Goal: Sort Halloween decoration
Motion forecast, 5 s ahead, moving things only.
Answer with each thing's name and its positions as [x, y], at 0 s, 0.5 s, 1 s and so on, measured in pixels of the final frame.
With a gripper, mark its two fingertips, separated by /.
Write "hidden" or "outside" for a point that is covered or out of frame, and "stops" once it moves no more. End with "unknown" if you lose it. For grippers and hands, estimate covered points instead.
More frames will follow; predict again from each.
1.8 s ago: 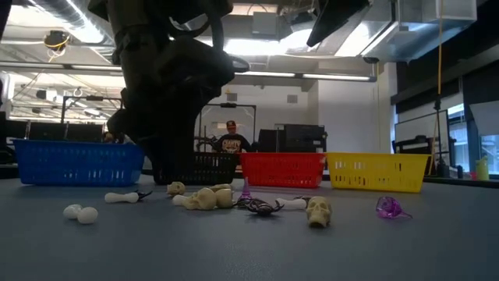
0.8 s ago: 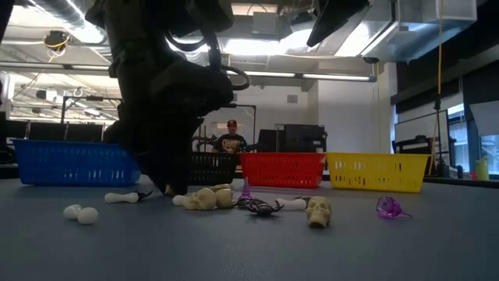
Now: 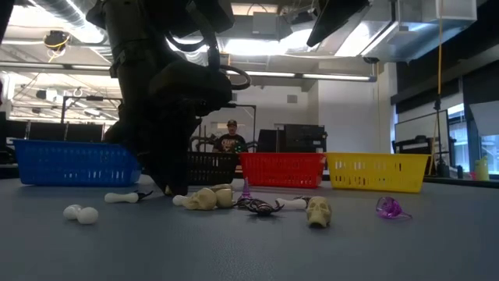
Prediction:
small beige skull: [173, 189] [172, 157] [150, 124] [134, 117] [119, 110] hidden hidden hidden hidden hidden hidden
robot's left gripper: [174, 196]/[179, 195] [177, 160]/[181, 158] [150, 121]/[151, 120] [118, 113]/[118, 113] [117, 113]/[115, 113] [117, 113]/[114, 114] [120, 113]/[116, 114] [141, 105]/[137, 106] [139, 122]/[136, 122] [155, 114]/[153, 113] [155, 115]/[153, 113]
robot's right gripper: [312, 41]/[309, 45] [312, 41]/[309, 45] [312, 41]/[309, 45] [312, 41]/[309, 46] [312, 41]/[309, 45] [312, 41]/[309, 45] [312, 41]/[309, 45] [314, 35]/[313, 45] [291, 50]/[289, 59] [264, 81]/[254, 87] [251, 125]/[236, 127]

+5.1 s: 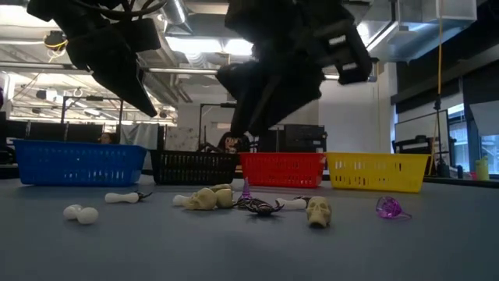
purple plastic ring: [246, 190] [246, 190] [246, 190] [245, 192] [245, 192] hidden hidden hidden [251, 152] [285, 110] [316, 101]
robot's right gripper: [250, 134]/[235, 135] [250, 174]/[234, 172] [254, 194]/[238, 190] [249, 199]/[234, 195] [249, 199]/[234, 194] [242, 196]/[240, 195] [242, 195]/[239, 195] [240, 192]/[239, 192] [239, 147]/[238, 147] [285, 101]/[283, 101] [311, 98]/[311, 98]

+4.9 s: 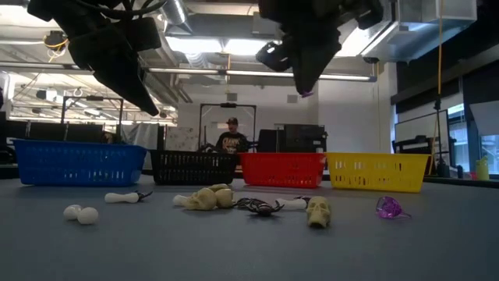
purple plastic ring: [306, 93] [355, 131] [352, 139] [351, 139] hidden hidden hidden hidden hidden hidden hidden
white toy bone: [122, 197] [122, 197] [122, 197] [122, 197] [122, 197] [122, 197] [122, 197] [122, 197] [122, 197] [122, 197] [112, 202]
robot's left gripper: [157, 114]/[155, 112] [157, 113]/[155, 112] [157, 113]/[156, 111] [158, 113]/[156, 111] [162, 109]/[161, 107] [156, 106]/[157, 99] [142, 100]/[141, 90] [156, 90]/[152, 78] [158, 147]/[152, 140] [139, 174]/[127, 172] [141, 194]/[131, 196]
robot's right gripper: [304, 93]/[303, 93] [352, 133]/[352, 133] [349, 141]/[349, 141] [348, 142]/[347, 142] [338, 143]/[331, 144] [335, 143]/[327, 144] [323, 143]/[317, 144] [318, 143]/[313, 144] [315, 143]/[310, 144] [310, 143]/[305, 143] [310, 142]/[305, 143]

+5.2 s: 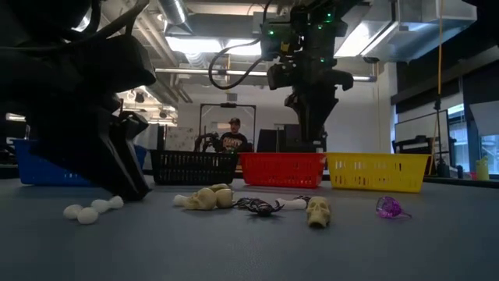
black plastic spider: [142, 195] [144, 195] [149, 196] [153, 196] [157, 196] [159, 195] [159, 193] [181, 172] [201, 146] [214, 99] [191, 140]
robot's left gripper: [144, 193]/[134, 196] [141, 203]/[128, 208] [141, 210]/[133, 214] [152, 200]/[148, 202] [152, 200]/[148, 201] [152, 198]/[152, 198] [160, 189]/[160, 189] [179, 171]/[179, 171] [217, 135]/[217, 135] [219, 94]/[219, 94] [196, 138]/[196, 138]
robot's right gripper: [310, 142]/[305, 143] [310, 142]/[305, 143] [310, 142]/[305, 143] [310, 142]/[305, 143] [310, 142]/[305, 143] [310, 142]/[305, 143] [310, 142]/[305, 143] [312, 142]/[307, 143] [317, 127]/[311, 129] [320, 126]/[313, 126] [311, 125]/[305, 125]

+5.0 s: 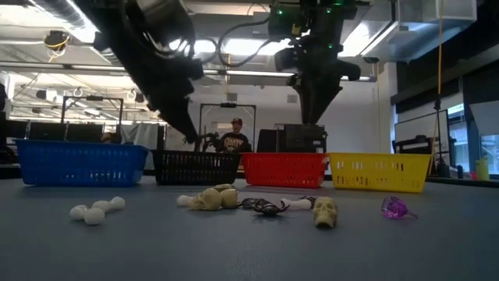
robot's left gripper: [196, 138]/[196, 138] [192, 152]/[193, 152] [191, 151]/[194, 152] [204, 130]/[207, 129] [212, 86]/[214, 82] [205, 51]/[204, 43] [208, 33]/[207, 17] [223, 90]/[224, 76] [221, 149]/[222, 142] [231, 164]/[233, 160] [226, 182]/[228, 180]
robot's right gripper: [311, 125]/[305, 125] [309, 125]/[303, 124] [309, 125]/[303, 124] [309, 125]/[303, 124] [309, 122]/[303, 123] [309, 122]/[302, 123] [307, 121]/[301, 123] [301, 120]/[295, 121] stops

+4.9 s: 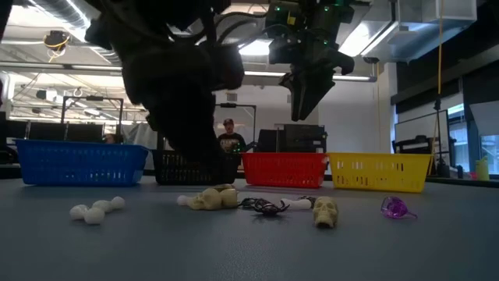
small beige skull: [223, 191] [223, 191] hidden hidden hidden [205, 175] [188, 128] [159, 97] [120, 106] hidden hidden
robot's left gripper: [226, 180]/[227, 178] [227, 180]/[230, 180] [231, 198]/[233, 199] [229, 204]/[230, 205] [225, 199]/[226, 200] [224, 192]/[224, 192] [200, 128]/[200, 126] [163, 88]/[163, 86] [124, 110]/[123, 109] [108, 129]/[108, 129] [114, 128]/[114, 128]

